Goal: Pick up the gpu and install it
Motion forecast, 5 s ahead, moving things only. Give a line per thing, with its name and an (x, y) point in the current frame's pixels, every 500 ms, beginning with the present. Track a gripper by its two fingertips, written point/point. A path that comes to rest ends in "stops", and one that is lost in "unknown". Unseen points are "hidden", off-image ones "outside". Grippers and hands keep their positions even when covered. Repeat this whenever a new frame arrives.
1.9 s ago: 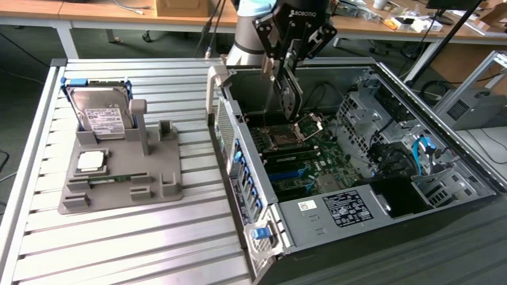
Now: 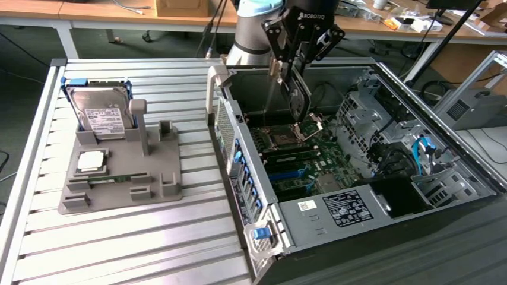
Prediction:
graphics card: (294, 90) (296, 91) (299, 92) (301, 92) (303, 93) (305, 93) (307, 94) (309, 94) (311, 94) stops
gripper: (295, 79)/(286, 79) (297, 79)/(288, 79) (299, 80)/(290, 80) (301, 80)/(292, 80) (303, 81)/(294, 81) (305, 81)/(296, 81) (307, 81)/(298, 81) (309, 81)/(300, 82) (311, 82)/(302, 82) stops

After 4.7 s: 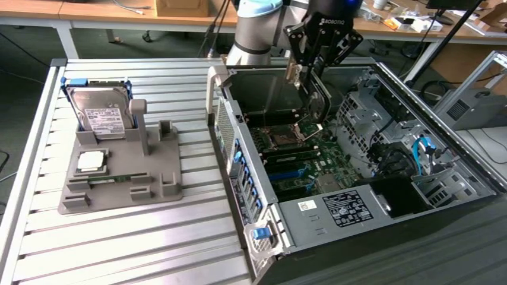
graphics card: (313, 94) (315, 95) (317, 95) (319, 95) (322, 95) (324, 95) (326, 96) (328, 96) (330, 96) stops
gripper: (313, 82)/(304, 82) (315, 82)/(307, 82) (317, 83)/(308, 83) (319, 83)/(310, 83) (321, 83)/(313, 83) (324, 83)/(316, 84) (326, 84)/(318, 84) (328, 84)/(320, 84) (329, 85)/(321, 85) (332, 85)/(324, 85) (334, 85)/(325, 86)

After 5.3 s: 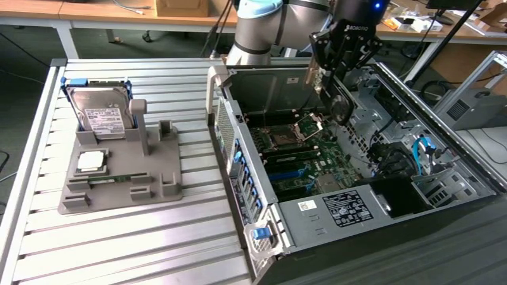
graphics card: (335, 97) (336, 98) (336, 99) (336, 101) (335, 103) (334, 105) (333, 106) (333, 107) stops
gripper: (335, 86)/(327, 86) (336, 87)/(328, 87) (336, 88)/(328, 89) (336, 90)/(328, 91) (335, 92)/(327, 93) (335, 94)/(327, 94) (334, 95)/(326, 96) (334, 97)/(326, 97) stops

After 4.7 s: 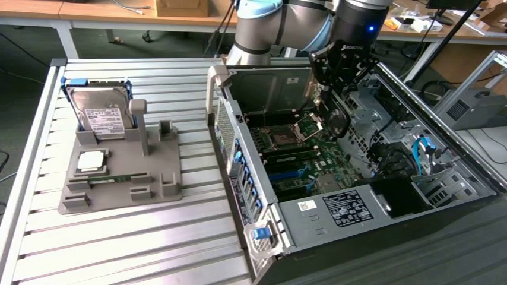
graphics card: (331, 110) (330, 111) (330, 112) (329, 114) (328, 115) (328, 116) (327, 117) (326, 119) (325, 121) (323, 123) (323, 124)
gripper: (333, 100)/(325, 100) (333, 101)/(325, 101) (332, 102)/(325, 102) (332, 103)/(324, 104) (331, 105)/(323, 105) (331, 106)/(323, 106) (330, 107)/(322, 107) (329, 108)/(322, 109) (328, 111)/(321, 111) (326, 115)/(319, 115) (325, 117)/(318, 117)

